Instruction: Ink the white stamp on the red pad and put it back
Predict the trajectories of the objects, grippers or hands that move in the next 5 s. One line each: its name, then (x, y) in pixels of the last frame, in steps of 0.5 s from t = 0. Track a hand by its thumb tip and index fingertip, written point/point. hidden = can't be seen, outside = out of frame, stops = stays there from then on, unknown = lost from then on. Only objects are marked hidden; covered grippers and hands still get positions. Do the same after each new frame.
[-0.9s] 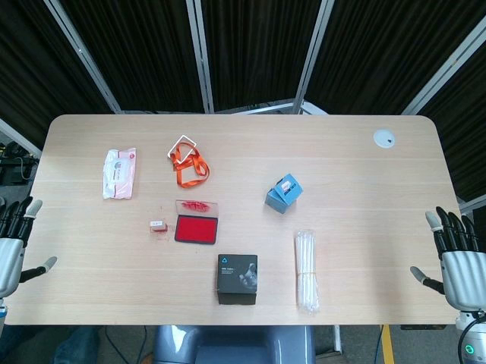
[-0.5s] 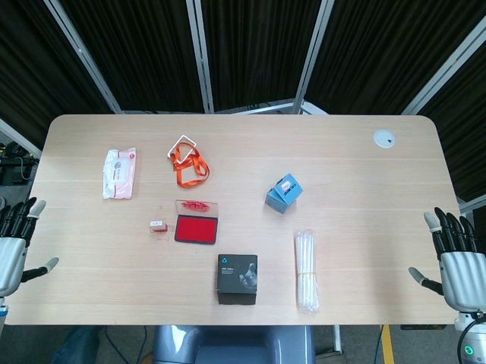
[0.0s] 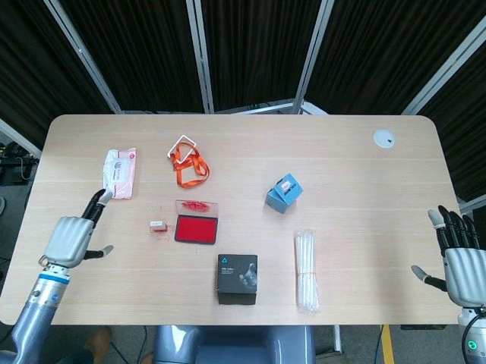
small white stamp: (158, 226) (158, 226) (158, 226) (158, 226) (158, 226) (158, 226) (161, 225) (179, 224) (190, 224) (193, 226) (193, 227)
left hand: (112, 247)/(111, 193) (148, 237)/(151, 204) (151, 234)/(153, 209) (155, 232)/(157, 213) (157, 231)/(159, 218) (158, 231)/(157, 220) (161, 230)/(160, 219) (178, 229)/(178, 218) (189, 229)/(190, 218) (193, 231)/(193, 220) (193, 232)/(194, 221)
right hand: (413, 267)/(431, 211) (415, 268)/(432, 211) (415, 268)/(433, 212) (415, 268)/(432, 212) (415, 268)/(431, 212) (415, 267)/(433, 211) (416, 267)/(434, 211) (419, 265)/(438, 210) (423, 263)/(443, 208) (426, 263)/(446, 207) (426, 262)/(447, 207)

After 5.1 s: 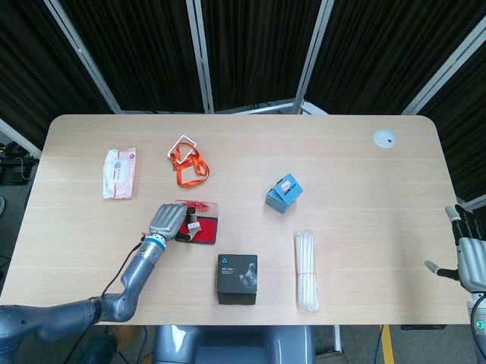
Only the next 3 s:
small white stamp: (194, 227) (191, 222) (165, 222) (158, 226) stops
left hand: (194, 232)/(194, 221) (191, 227)/(191, 217) (163, 228)/(164, 217) (157, 231)/(157, 220) (156, 233)/(157, 222) (157, 237)/(160, 212) (139, 230)/(138, 180)

